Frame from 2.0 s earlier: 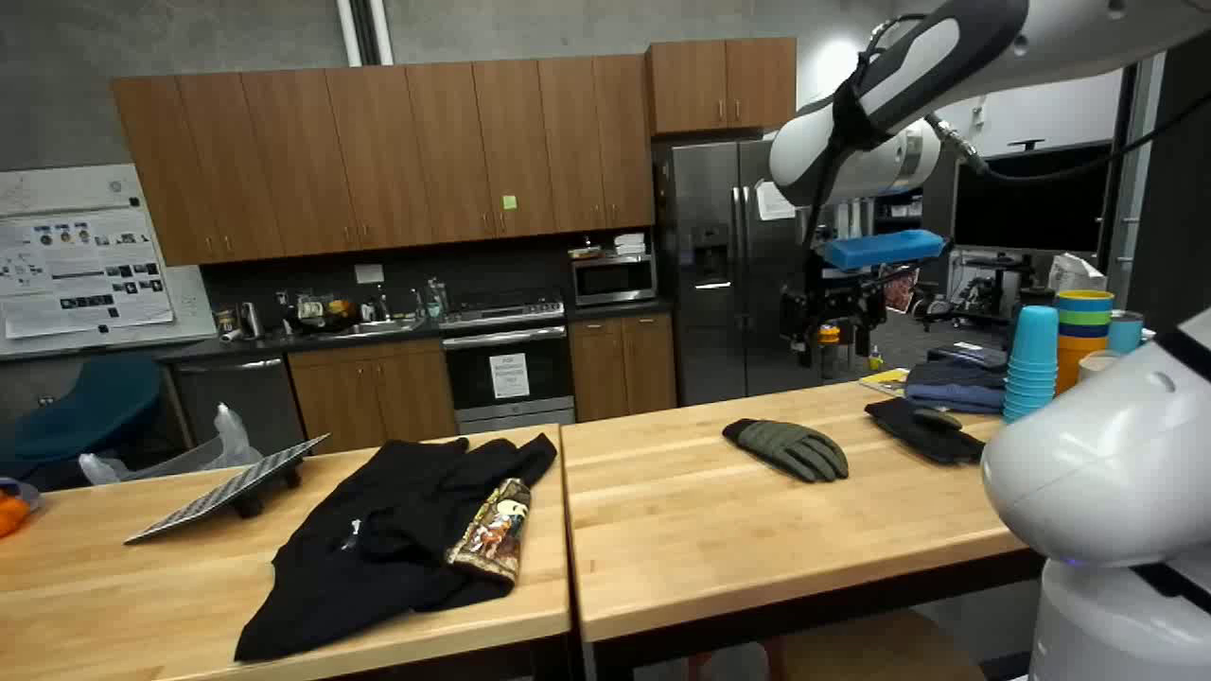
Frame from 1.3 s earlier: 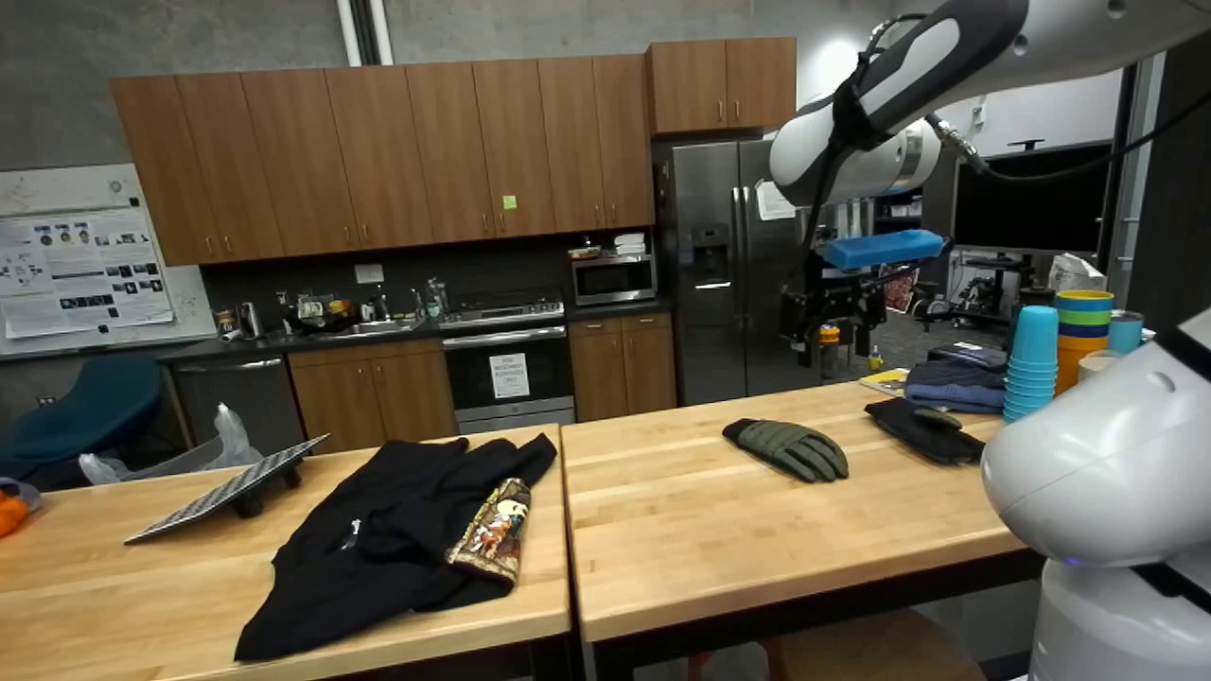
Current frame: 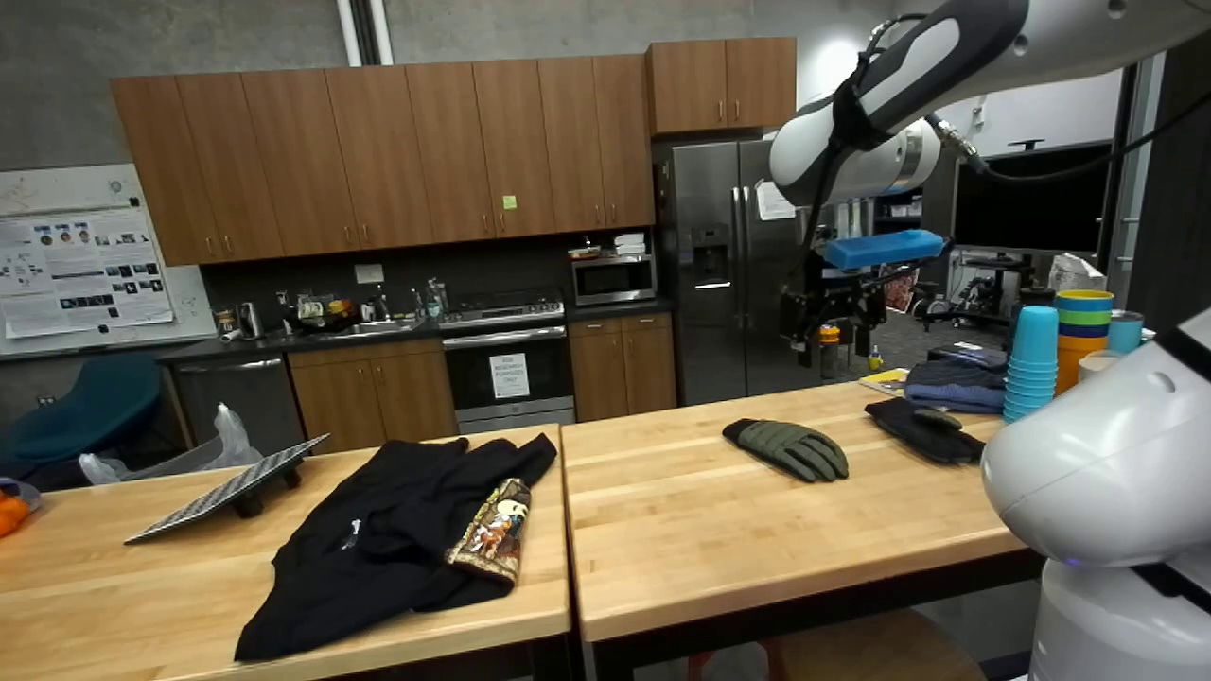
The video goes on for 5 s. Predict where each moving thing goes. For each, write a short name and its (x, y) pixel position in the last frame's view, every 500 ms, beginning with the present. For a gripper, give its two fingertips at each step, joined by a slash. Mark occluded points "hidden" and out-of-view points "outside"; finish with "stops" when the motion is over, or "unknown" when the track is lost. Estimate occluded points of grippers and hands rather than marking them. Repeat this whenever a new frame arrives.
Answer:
gripper: (860, 360)/(807, 371) (872, 362)/(819, 373) (896, 364)/(845, 373) (887, 359)/(845, 370) (905, 356)/(863, 365) (918, 358)/(874, 366) (920, 359)/(876, 367) (956, 364)/(908, 371) (970, 370)/(924, 380) (958, 388)/(915, 399) (933, 390)/(894, 402)

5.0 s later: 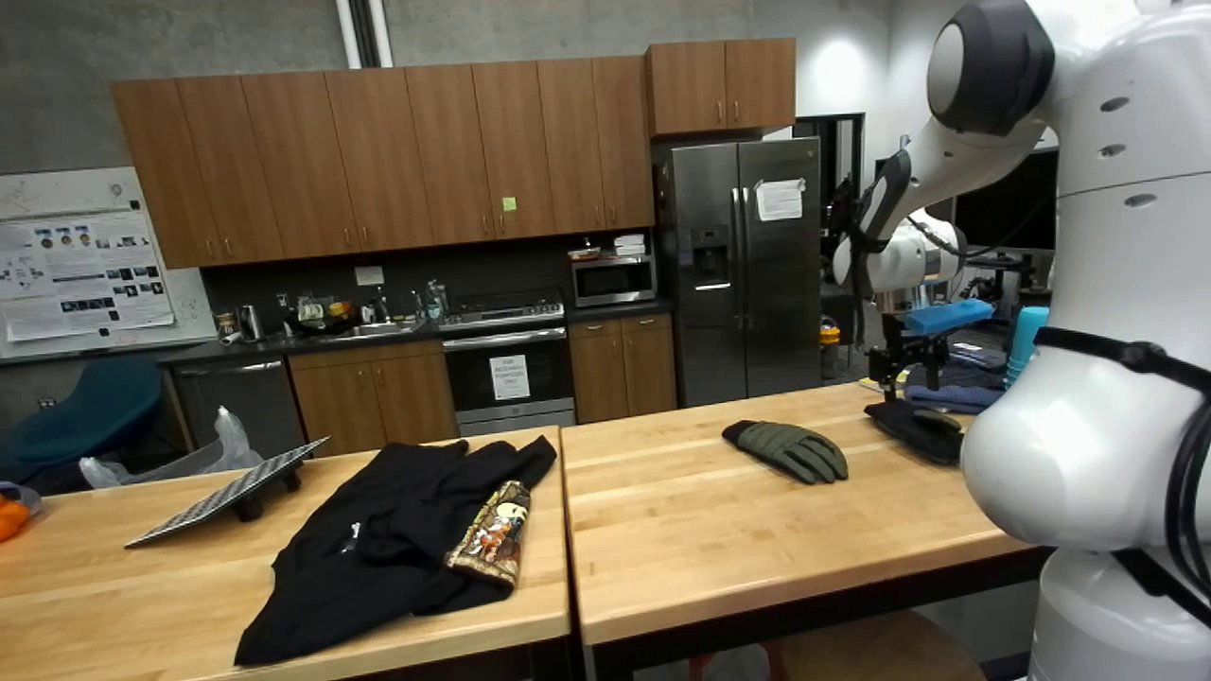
gripper: (933, 390)/(894, 402) (928, 388)/(889, 400) (928, 388)/(889, 400) (928, 388)/(889, 400) (928, 391)/(888, 402) (933, 405)/(890, 415) (942, 407)/(903, 424) (959, 401)/(921, 420) (986, 405)/(944, 423) (977, 409)/(934, 424) (976, 417)/(933, 431)

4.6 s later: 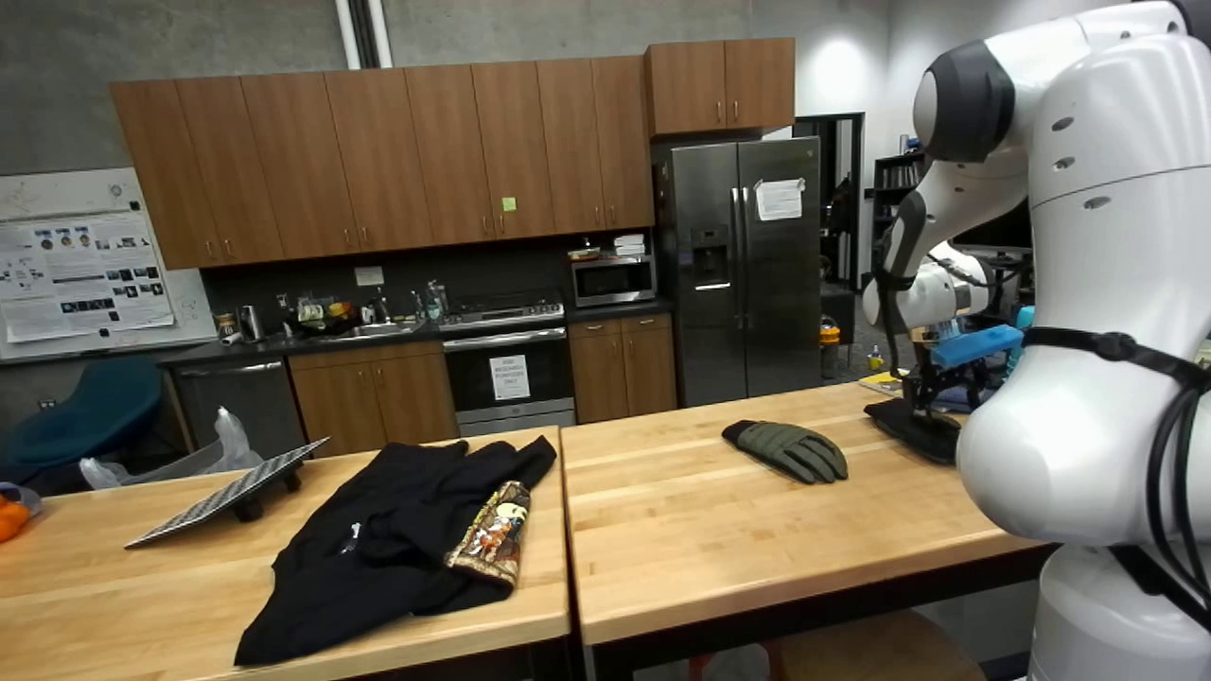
black and olive glove: (927, 431) (926, 431) (926, 431) (919, 428) (903, 411) (888, 373) (870, 343) (853, 325) (853, 328) (875, 326) (857, 353)
gripper: (976, 411)/(932, 425) (977, 418)/(934, 432) (970, 426)/(947, 433) (953, 427)/(950, 428) (928, 393)/(926, 394) (915, 351)/(913, 352) (896, 319)/(894, 320) (881, 306)/(879, 307) (881, 308)/(879, 310) (894, 304)/(891, 305) (900, 322)/(897, 323)

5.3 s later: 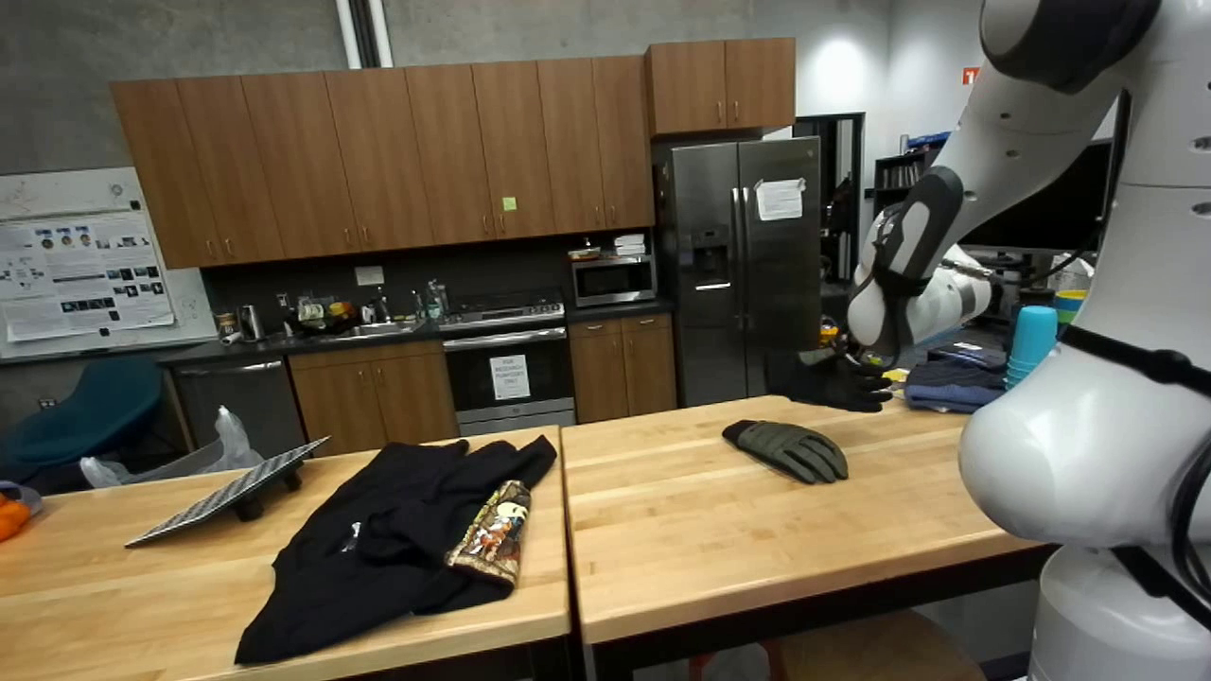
black and olive glove: (829, 382) (816, 374) (822, 353) (825, 334) (823, 332) (810, 329) (779, 321) (770, 330) (791, 389) (802, 420) (802, 420)
gripper: (853, 361)/(850, 362) (825, 367)/(823, 367) (857, 330)/(854, 331) (851, 316)/(849, 317) (850, 312)/(848, 313) (837, 311)/(835, 312) (799, 302)/(798, 303) (791, 300)/(786, 304) stops

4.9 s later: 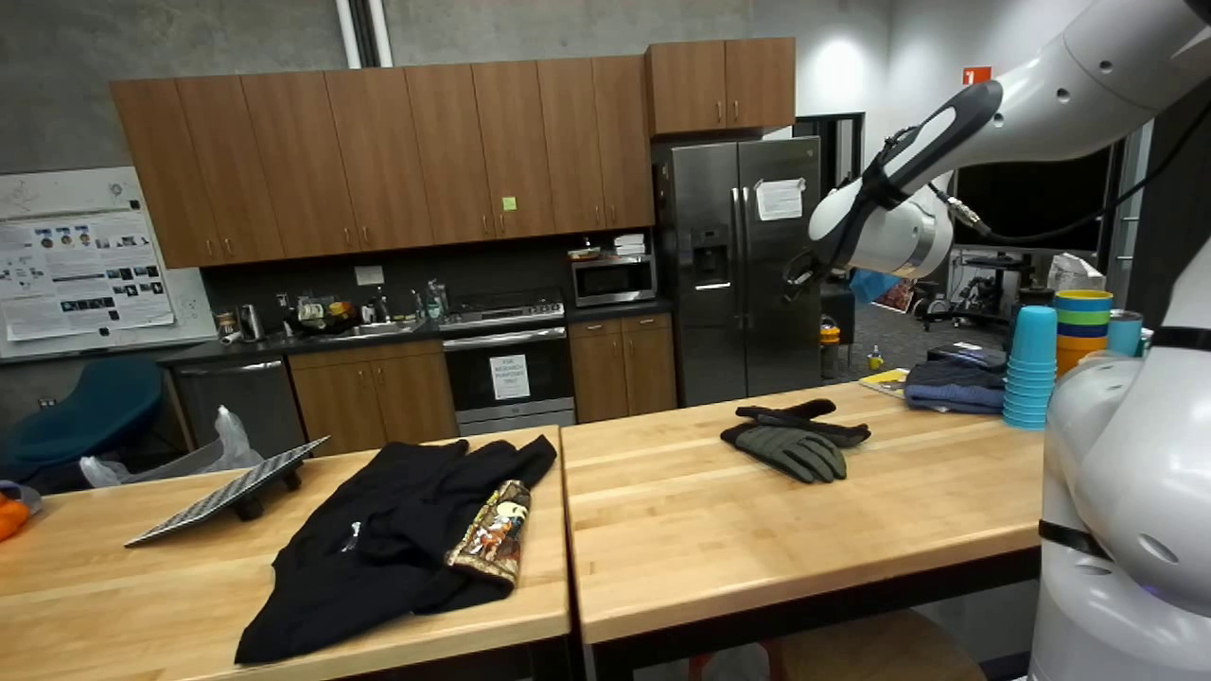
gripper: (793, 299)/(784, 305) (792, 288)/(763, 295) (782, 296)/(744, 293) (793, 328)/(756, 326) (793, 330)/(757, 331) (803, 337)/(764, 333) (802, 350)/(762, 341) (787, 348)/(747, 337) (785, 346)/(746, 332) (798, 336)/(759, 316) (805, 346)/(765, 326)

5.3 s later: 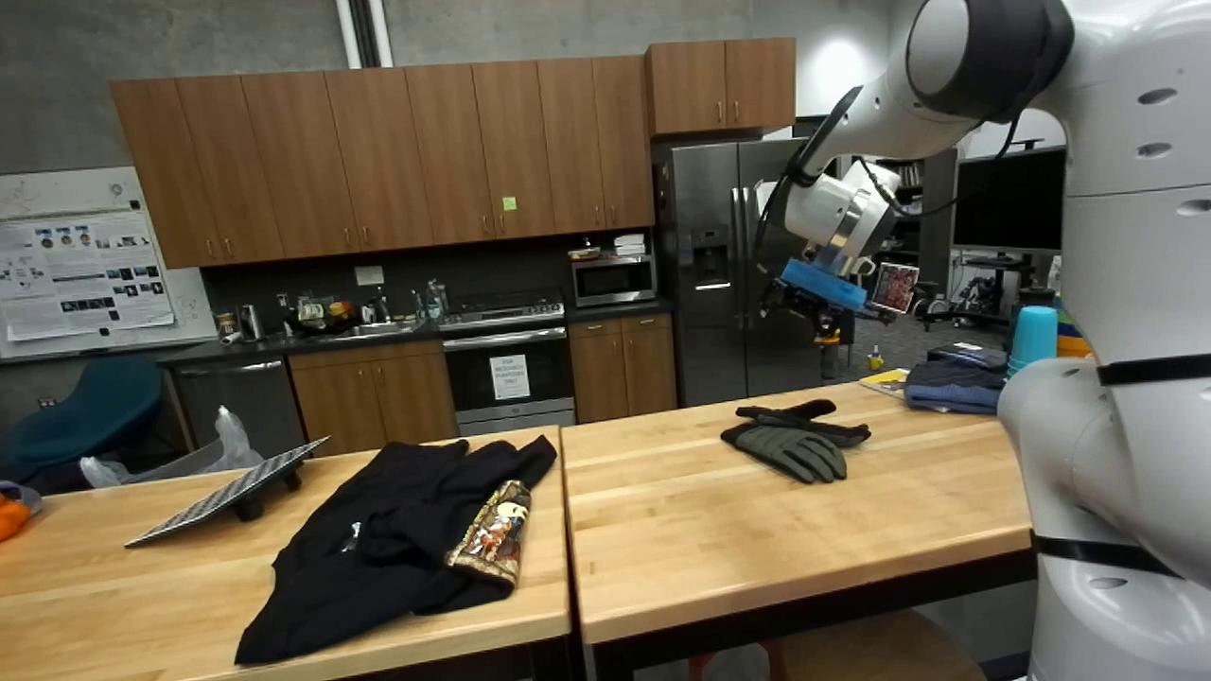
gripper: (804, 349)/(763, 330) (798, 373)/(759, 355) (791, 388)/(754, 374) (791, 384)/(754, 370) (783, 384)/(745, 377) (775, 386)/(738, 381) (770, 394)/(734, 392) (771, 395)/(736, 397) (760, 389)/(727, 391) (753, 396)/(720, 398) (762, 403)/(728, 408)

